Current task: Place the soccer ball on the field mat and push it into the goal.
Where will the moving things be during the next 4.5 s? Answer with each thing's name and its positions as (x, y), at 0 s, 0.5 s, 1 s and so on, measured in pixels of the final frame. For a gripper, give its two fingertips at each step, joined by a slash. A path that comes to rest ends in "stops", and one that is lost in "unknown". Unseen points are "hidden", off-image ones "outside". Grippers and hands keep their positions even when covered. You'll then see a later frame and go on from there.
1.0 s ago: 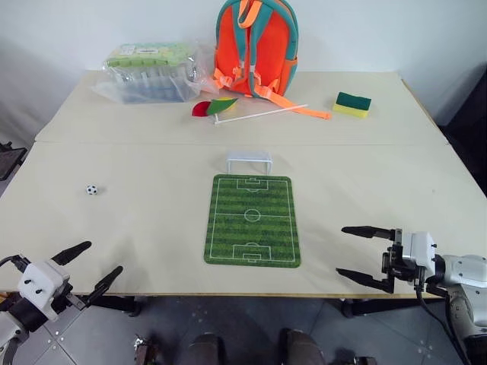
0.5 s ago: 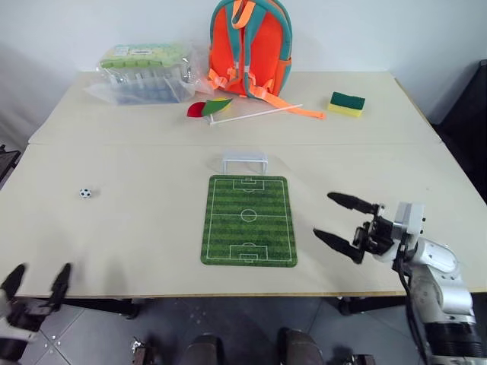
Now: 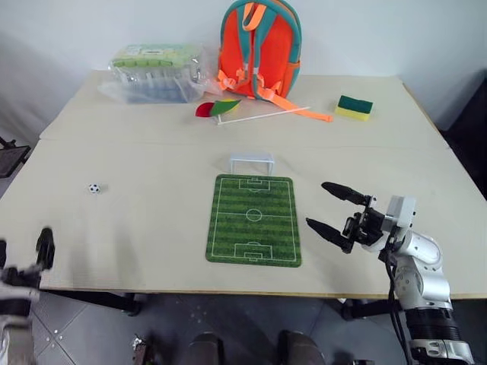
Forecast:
small soccer ball: (94, 189) (86, 192) hidden (187, 205) (220, 234) (235, 242) (250, 249) (245, 250) stops
left gripper: (2, 240)/(47, 227) (56, 193)/(100, 190) (86, 185)/(104, 184) (173, 195)/(179, 205) (229, 226)/(231, 243) (244, 231)/(246, 253) (259, 237)/(260, 262) (234, 252)/(234, 271) (232, 268)/(232, 275) (249, 258)/(249, 264)
right gripper: (321, 185)/(306, 219) (314, 181)/(298, 215) (312, 183)/(295, 216) (339, 211)/(332, 252) (350, 229)/(346, 274) (345, 235)/(341, 280) (341, 241)/(336, 285) (336, 239)/(331, 283) stops

